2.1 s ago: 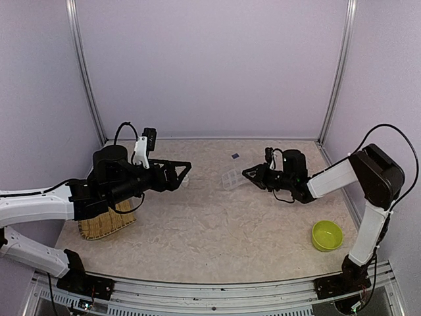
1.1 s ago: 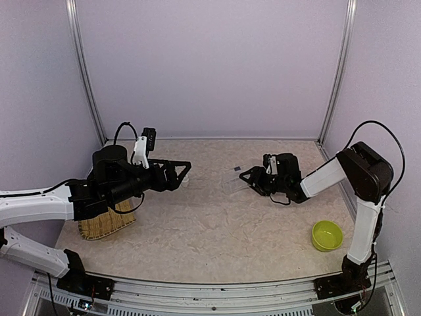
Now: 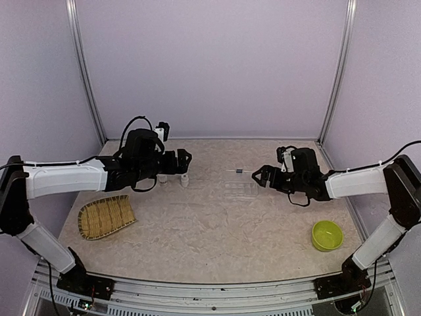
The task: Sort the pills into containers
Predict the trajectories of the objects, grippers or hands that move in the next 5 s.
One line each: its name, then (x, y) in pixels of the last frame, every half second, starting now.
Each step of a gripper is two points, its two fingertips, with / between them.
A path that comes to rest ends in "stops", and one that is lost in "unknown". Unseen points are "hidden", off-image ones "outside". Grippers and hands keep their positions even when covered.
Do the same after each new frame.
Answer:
white pill bottle: (185, 180) hidden hidden hidden hidden hidden (215, 183) (225, 189) (235, 196) (242, 200) (241, 200)
white bottle cap: (185, 175) hidden hidden hidden hidden hidden (209, 178) (219, 184) (229, 189) (236, 193) (235, 192)
robot's left gripper: (166, 157)/(190, 157) (176, 172)/(195, 176) (178, 175)/(193, 178) (177, 175)/(190, 178) (182, 177)/(188, 178) (187, 176)/(192, 177) (218, 177)/(222, 180) (234, 184)/(236, 190) (239, 191)/(239, 197) stops
robot's right gripper: (253, 176)/(271, 182) (260, 171)/(279, 170) (263, 180)/(281, 178) (263, 180)/(281, 178) (263, 181)/(280, 179) (257, 184)/(271, 179) (256, 187)/(254, 177) (256, 199)/(246, 191) (251, 211)/(238, 205) (247, 208)/(238, 205) (244, 208)/(238, 206)

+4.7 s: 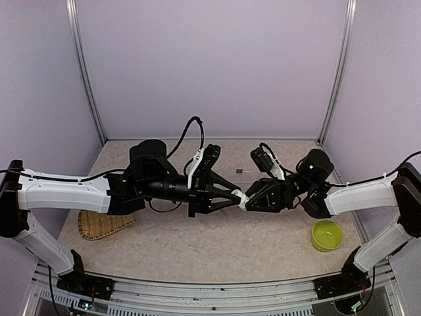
white pill bottle: (242, 201) (241, 199) (237, 185) (239, 179) (237, 178) (236, 178) (236, 176) (241, 172) hidden hidden (236, 176)
white bottle cap: (236, 193) (235, 191) (232, 180) (234, 175) (233, 174) (231, 173) (231, 172) (236, 167) hidden hidden (232, 172)
robot's left gripper: (239, 192)/(240, 199) (239, 191)/(239, 197) (238, 183)/(244, 193) (232, 171)/(244, 188) (232, 168)/(243, 185) (236, 170)/(245, 185) (235, 170)/(244, 184) (233, 170)/(242, 183) (231, 169)/(242, 184) (235, 169)/(245, 184) (236, 170)/(245, 183)
robot's right gripper: (246, 208)/(239, 205) (242, 206)/(237, 203) (237, 196)/(235, 192) (239, 190)/(238, 184) (237, 192)/(236, 187) (235, 189)/(234, 185) (235, 186)/(236, 182) (240, 181)/(241, 176) (242, 184)/(243, 179) (234, 193)/(234, 188) (236, 187)/(237, 182)

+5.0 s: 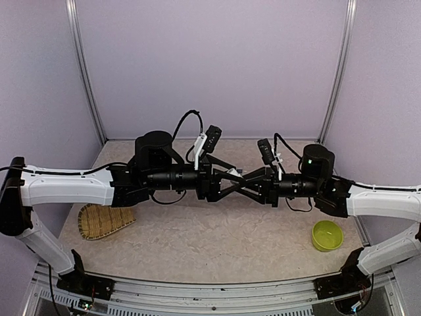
white pill bottle: (236, 176) (238, 176) (242, 178) (243, 179) (243, 179) (243, 180) (243, 183) stops
white bottle cap: (232, 172) (233, 171) (237, 172) (238, 172) (238, 172) (238, 174) (238, 177) stops
robot's left gripper: (236, 170)/(245, 183) (235, 170)/(244, 182) (230, 164)/(241, 175) (232, 167)/(239, 174) (235, 170)/(238, 174) (233, 171)/(237, 173) (228, 168)/(232, 169) (225, 165)/(236, 171) (234, 170)/(241, 179) (236, 172)/(240, 180) (236, 173)/(240, 178)
robot's right gripper: (236, 186)/(237, 181) (237, 185)/(238, 180) (240, 187)/(241, 182) (241, 187)/(242, 181) (241, 187)/(242, 181) (241, 187)/(243, 181) (245, 191)/(247, 185) (243, 194)/(245, 187) (240, 195)/(240, 189) stops

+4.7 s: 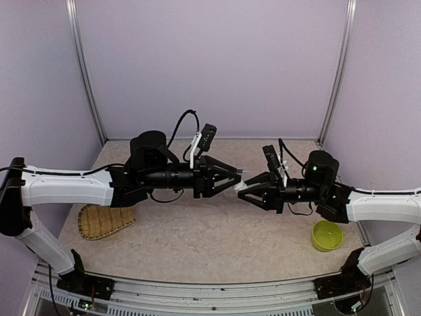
white pill bottle: (241, 187) (242, 183) (243, 180) (243, 180) (244, 180) (248, 178) (255, 176) (262, 177) (270, 178) (273, 174) (274, 174)
white bottle cap: (236, 182) (237, 177) (238, 174) (237, 178) (229, 202) (224, 218) (223, 222) stops
robot's left gripper: (236, 172)/(240, 179) (236, 172)/(240, 178) (235, 172)/(239, 178) (235, 172)/(238, 175) (232, 167)/(235, 168) (218, 173)/(230, 177) (199, 194)/(221, 202) (198, 188)/(220, 193) (206, 173)/(229, 176) (207, 179)/(228, 184) (209, 185)/(228, 191)
robot's right gripper: (239, 193)/(239, 187) (241, 190)/(241, 184) (242, 188)/(242, 182) (242, 188)/(242, 182) (243, 187)/(244, 182) (247, 186)/(248, 180) (253, 182)/(255, 176) (260, 188)/(264, 183) (266, 184)/(271, 179) (271, 179)/(275, 175) (271, 180)/(276, 175)

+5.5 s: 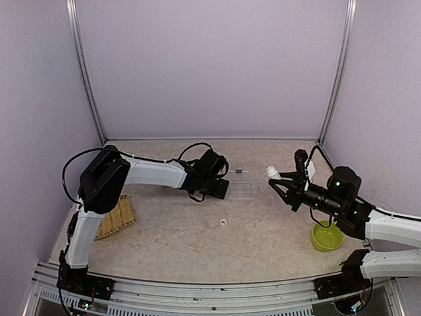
clear plastic pill organizer: (239, 183) (228, 188) (217, 198) (207, 207) (203, 209) (200, 210) (196, 211) stops
white pill bottle: (274, 175) (273, 174) (270, 176) (265, 182) (259, 187) (247, 195) (235, 203) (225, 209) (220, 210) (216, 213) (216, 215)
robot's left gripper: (210, 187)/(225, 192) (203, 195)/(216, 200) (193, 205)/(206, 211) (182, 212)/(195, 219) (171, 209)/(184, 216) (162, 207)/(175, 214) (157, 191)/(182, 200) (150, 189)/(176, 195) (146, 190)/(170, 194) (146, 186)/(170, 189) (146, 185)/(170, 189)
robot's right gripper: (271, 181)/(275, 176) (270, 180)/(274, 175) (268, 182)/(272, 177) (263, 188)/(266, 183) (257, 193)/(260, 188) (252, 198)/(254, 192) (235, 211)/(237, 205) (223, 216)/(226, 210) (219, 216)/(222, 209) (215, 220)/(217, 214) (214, 221)/(217, 215)

